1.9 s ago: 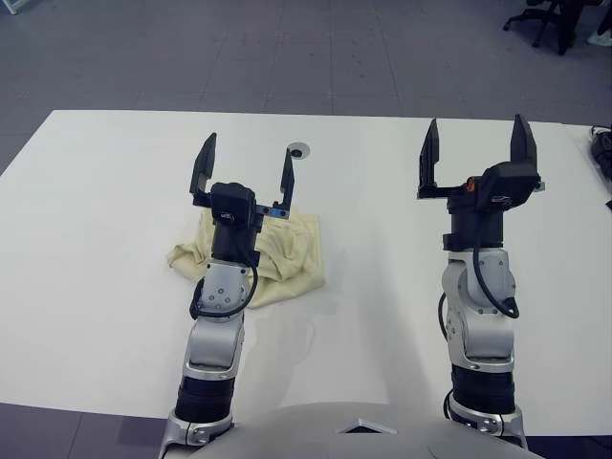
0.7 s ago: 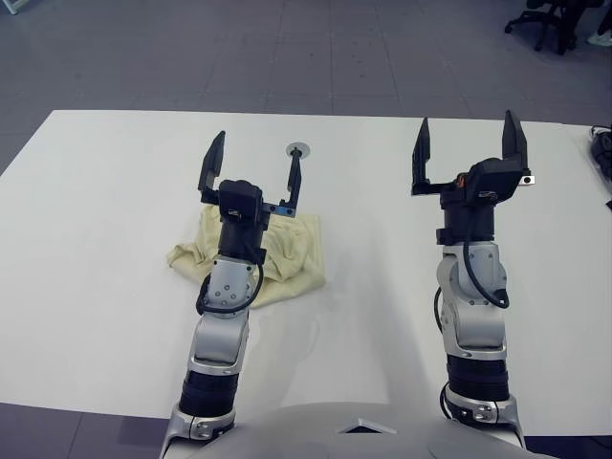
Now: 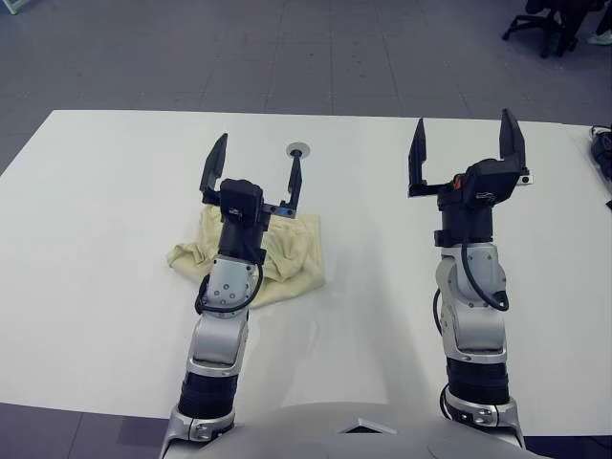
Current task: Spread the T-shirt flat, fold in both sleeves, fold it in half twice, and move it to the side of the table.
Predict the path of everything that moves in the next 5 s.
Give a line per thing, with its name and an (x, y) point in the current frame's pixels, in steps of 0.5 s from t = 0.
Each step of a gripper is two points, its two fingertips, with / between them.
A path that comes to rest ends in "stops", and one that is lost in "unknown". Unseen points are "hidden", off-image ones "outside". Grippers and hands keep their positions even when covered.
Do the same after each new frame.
pale yellow T-shirt: (254, 253) (254, 253) (254, 253) (265, 257) (316, 273) (351, 277) (368, 275) (370, 275) (370, 275) (370, 275) (373, 271)
left gripper: (226, 134)/(296, 151) (214, 138)/(278, 159) (181, 157)/(216, 204) (190, 191)/(205, 245) (254, 217)/(259, 274) (297, 224)/(299, 280) (316, 224)/(316, 282) (298, 184)/(315, 241) (311, 201)/(326, 256) (350, 264)/(347, 316) (348, 255)/(348, 305)
right gripper: (422, 118)/(505, 108) (423, 117)/(509, 108) (420, 119)/(506, 110) (410, 120)/(497, 109) (400, 124)/(488, 108) (393, 125)/(481, 107) (392, 124)/(480, 106) (390, 126)/(477, 107) (391, 123)/(479, 105) (395, 119)/(483, 101) (391, 119)/(482, 99)

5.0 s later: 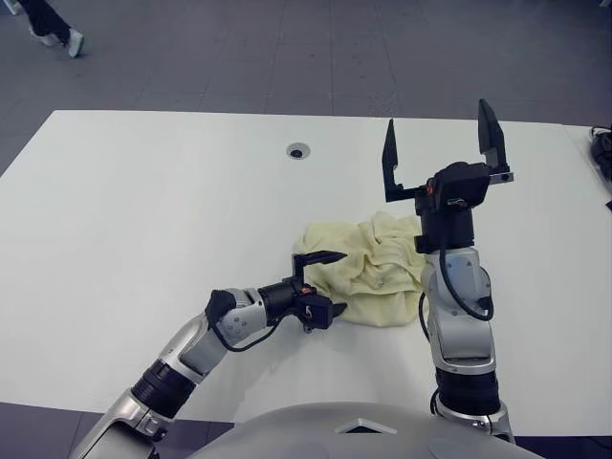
pale yellow T-shirt: (373, 271) (373, 271) (373, 270) (372, 270) (372, 270) (368, 272) (359, 275) (355, 276) stops
left gripper: (348, 255)/(348, 305) (347, 250)/(351, 302) (346, 256)/(349, 298) (346, 262)/(347, 295) (346, 268)/(345, 288) (341, 277)/(338, 286) (326, 285)/(324, 293) (319, 286)/(318, 294) (320, 284)/(320, 292) stops
right gripper: (391, 119)/(482, 99) (389, 120)/(480, 99) (390, 120)/(481, 100) (391, 121)/(482, 100) (391, 121)/(482, 100) (398, 131)/(483, 108) (407, 200)/(460, 164) (402, 285)/(418, 233) (400, 296)/(411, 245) (400, 299)/(411, 248) (400, 289)/(414, 241)

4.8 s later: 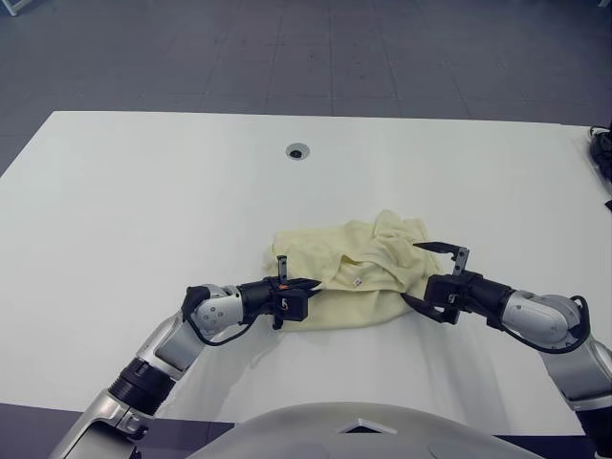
pale yellow T-shirt: (353, 273) (353, 272) (353, 272) (352, 271) (352, 270) (352, 271) (353, 275) (354, 280) (357, 303) (349, 247) (344, 181)
left gripper: (321, 282)/(321, 290) (322, 282)/(321, 290) (322, 282)/(321, 290) (323, 281)/(322, 289) (323, 279)/(322, 288) (321, 283)/(321, 292) (312, 304)/(316, 314) (303, 325)/(311, 336) (301, 368)/(305, 379) (303, 290)/(305, 299) (300, 178)/(302, 185)
right gripper: (400, 294)/(412, 245) (400, 283)/(417, 235) (403, 282)/(419, 234) (406, 286)/(420, 240) (406, 279)/(416, 244) (407, 279)/(409, 263) (422, 298)/(423, 285) (437, 317)/(436, 307) (433, 368)/(431, 359) (409, 298)/(409, 290) (384, 200)/(384, 192)

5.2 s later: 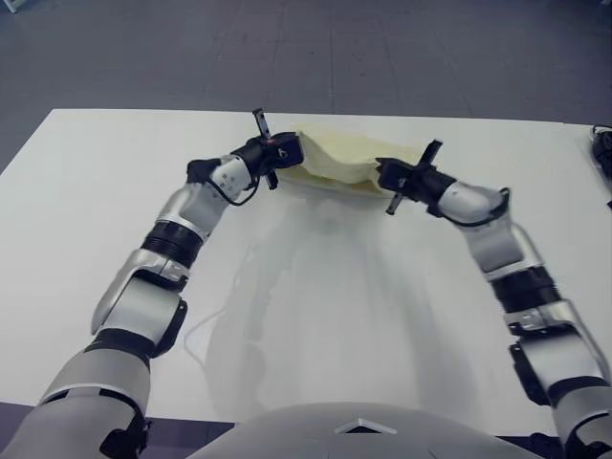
pale yellow T-shirt: (344, 163) (345, 256) (345, 288) (345, 295) (345, 300) (345, 300) (343, 296) (341, 291) (341, 288) (343, 286) (345, 283)
left gripper: (299, 137)/(302, 144) (268, 333)/(263, 340) (288, 364)/(282, 371) (297, 309)/(296, 341) (307, 255)/(312, 306) (314, 211)/(331, 254) (310, 189)/(332, 231) (303, 174)/(328, 216) (301, 186)/(324, 231) (303, 218)/(321, 268) (302, 244)/(316, 298)
right gripper: (376, 168)/(376, 160) (438, 334)/(433, 326) (439, 373)/(432, 365) (428, 358)/(422, 327) (419, 339)/(416, 290) (422, 309)/(426, 257) (433, 314)/(439, 260) (447, 327)/(453, 272) (433, 301)/(445, 251) (402, 250)/(421, 206) (377, 208)/(403, 169)

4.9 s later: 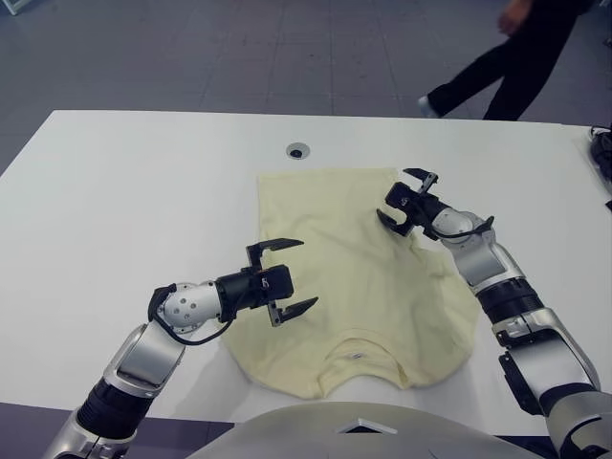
pale yellow T-shirt: (344, 285) (346, 277) (347, 268) (349, 268) (349, 275) stops
left gripper: (304, 243)/(318, 297) (292, 248)/(306, 300) (281, 252)/(293, 303) (275, 251)/(288, 302) (233, 195)/(262, 247) (204, 204)/(230, 255) (201, 231)/(213, 282) (203, 245)/(205, 295) (214, 242)/(215, 291) (221, 248)/(222, 290) (223, 269)/(222, 290)
right gripper: (377, 208)/(403, 170) (379, 204)/(403, 164) (381, 199)/(403, 158) (383, 199)/(406, 159) (391, 206)/(421, 168) (405, 192)/(444, 156) (419, 153)/(472, 127) (420, 131)/(480, 110) (412, 135)/(470, 113) (409, 137)/(467, 114) (407, 137)/(465, 114)

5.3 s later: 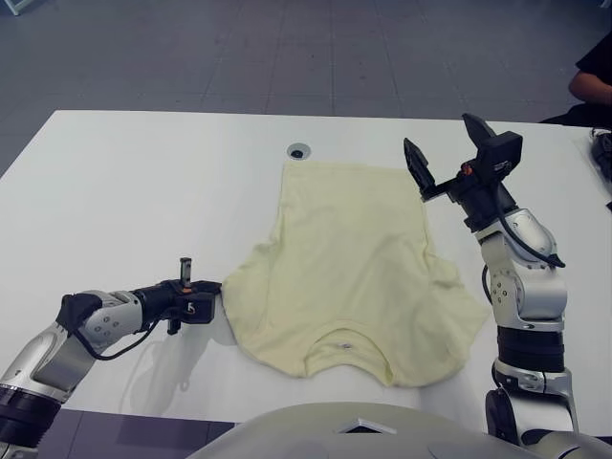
left gripper: (223, 284)/(222, 291) (235, 276)/(233, 283) (262, 265)/(260, 272) (295, 278)/(292, 286) (315, 289)/(311, 299) (330, 284)/(331, 306) (318, 226)/(335, 267) (261, 174)/(306, 205) (215, 134)/(282, 156) stops
right gripper: (405, 138)/(463, 114) (399, 141)/(456, 115) (395, 144)/(452, 118) (395, 145)/(452, 118) (392, 146)/(449, 119) (388, 148)/(445, 120) (398, 165)/(448, 134) (449, 250)/(467, 206) (489, 319)/(481, 264) (488, 322)/(476, 271) (487, 318)/(477, 281)

